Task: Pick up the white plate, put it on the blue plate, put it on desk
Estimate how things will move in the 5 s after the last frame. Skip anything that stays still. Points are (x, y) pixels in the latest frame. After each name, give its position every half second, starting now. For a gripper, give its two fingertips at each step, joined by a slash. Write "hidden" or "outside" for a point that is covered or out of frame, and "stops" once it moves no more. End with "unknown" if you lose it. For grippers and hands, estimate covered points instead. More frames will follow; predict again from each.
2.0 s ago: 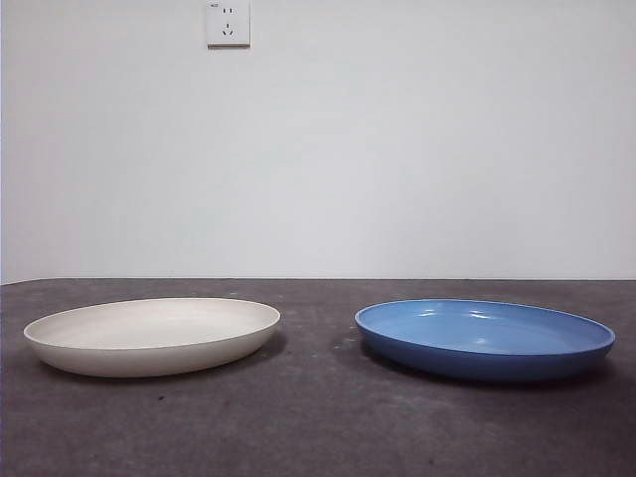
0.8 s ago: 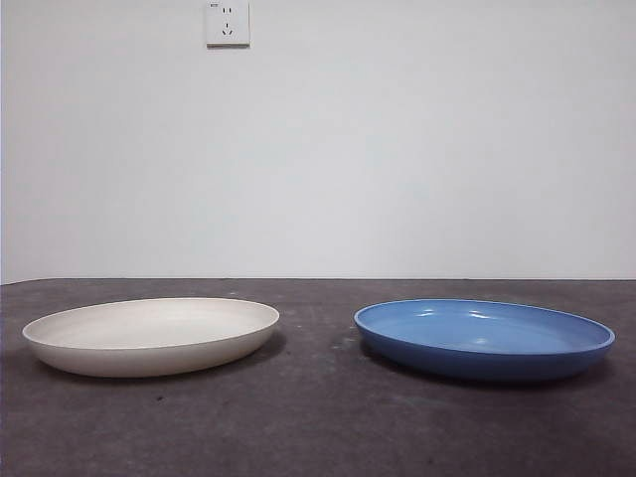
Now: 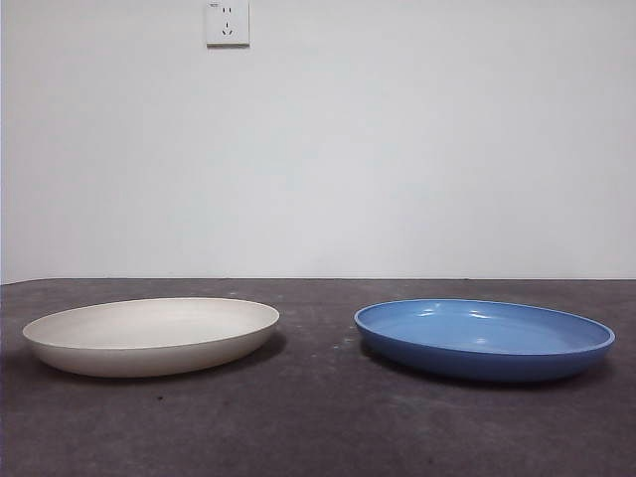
white plate: (151, 337) (151, 337) (151, 337) (151, 337) (151, 337) (151, 337) (151, 337) (153, 338) (168, 279) (250, 199) (372, 205)
left gripper: outside outside outside (0, 136)/(60, 110) (3, 196)/(78, 175) (16, 281)/(98, 265) (26, 327)/(98, 317) (49, 335)/(77, 331) (76, 268)/(83, 266) (155, 185)/(161, 184) (267, 193)/(274, 191)

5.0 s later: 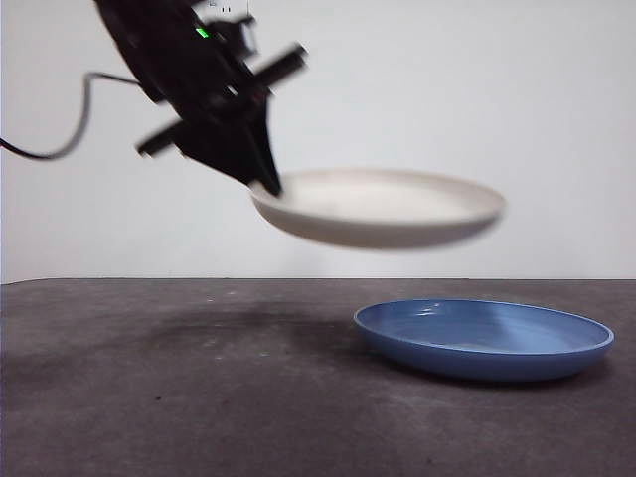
white plate: (378, 208) (469, 268) (476, 311) (478, 319) stops
left gripper: (271, 196)/(278, 194) (355, 251)/(361, 249) (360, 292)/(367, 290) (356, 296)/(393, 287) (347, 251)/(395, 236) (280, 103)/(326, 79) outside (108, 11)/(152, 0) stops

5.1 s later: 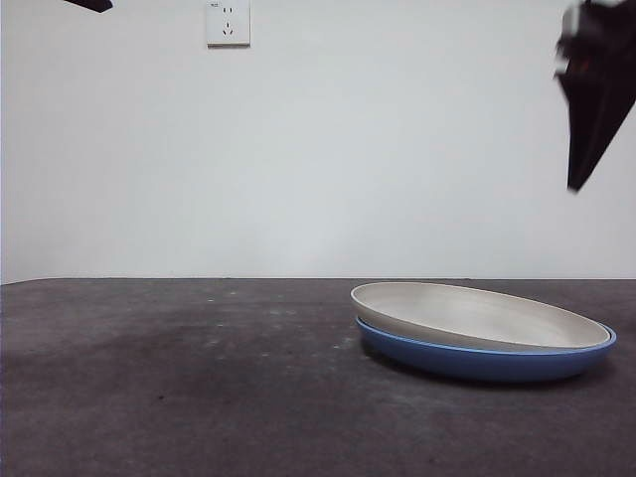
white plate: (479, 322) (479, 322) (479, 322) (478, 322) (473, 316) (449, 280) (382, 236) (309, 275) (303, 318) (304, 323) (304, 324)
blue plate: (486, 341) (486, 341) (486, 341) (485, 341) (479, 333) (457, 298) (389, 251) (315, 295) (308, 335) stops
right gripper: (573, 191)/(634, 207) (558, 280)/(625, 295) (544, 316)/(600, 328) (560, 332)/(582, 332) (565, 320)/(573, 322) (544, 264)/(552, 266) (481, 227)/(488, 229) (412, 271)/(419, 273) (405, 320)/(415, 324) (390, 314)/(432, 331) (401, 238)/(449, 256)

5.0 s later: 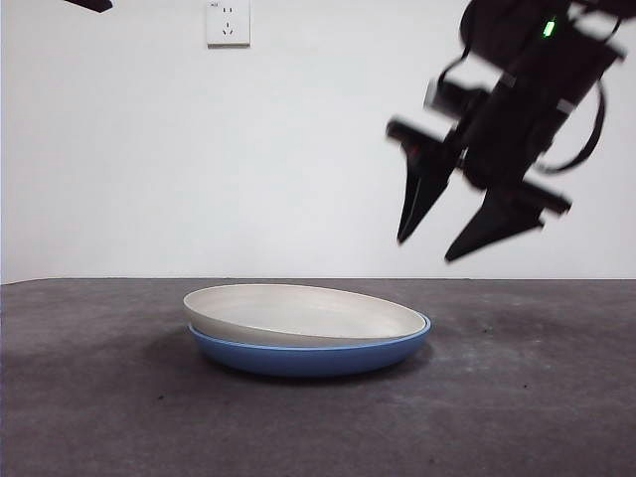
right gripper: (399, 243)/(447, 260) (447, 124)/(497, 151) (531, 23)/(582, 76) (549, 4)/(599, 58) (536, 0)/(585, 32) (523, 0)/(571, 24) (517, 0)/(564, 22) stops

